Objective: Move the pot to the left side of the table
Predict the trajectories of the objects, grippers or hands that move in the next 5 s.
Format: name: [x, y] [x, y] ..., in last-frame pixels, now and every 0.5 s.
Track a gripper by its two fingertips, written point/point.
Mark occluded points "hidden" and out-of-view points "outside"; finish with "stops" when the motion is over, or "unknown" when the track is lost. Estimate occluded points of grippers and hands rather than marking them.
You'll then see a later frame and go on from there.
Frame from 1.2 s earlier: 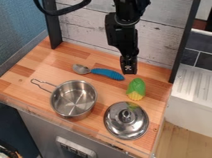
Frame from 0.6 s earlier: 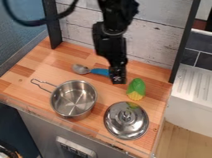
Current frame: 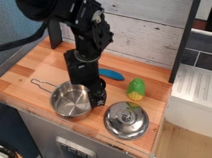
steel pot with wire handle: [72, 99] [72, 99] [71, 97] [70, 95] [65, 88] [53, 73] [37, 63] [30, 62] stops
black robot gripper: [94, 108]/[93, 90] [90, 117]/[85, 97] [86, 116]/[82, 101] [83, 114]/[80, 106] [78, 104]/[76, 100] [70, 83]/[67, 80] [55, 73]/[52, 70] [48, 71]/[45, 68] [47, 71]/[43, 67] [51, 68]/[40, 62] [56, 65]/[36, 55]

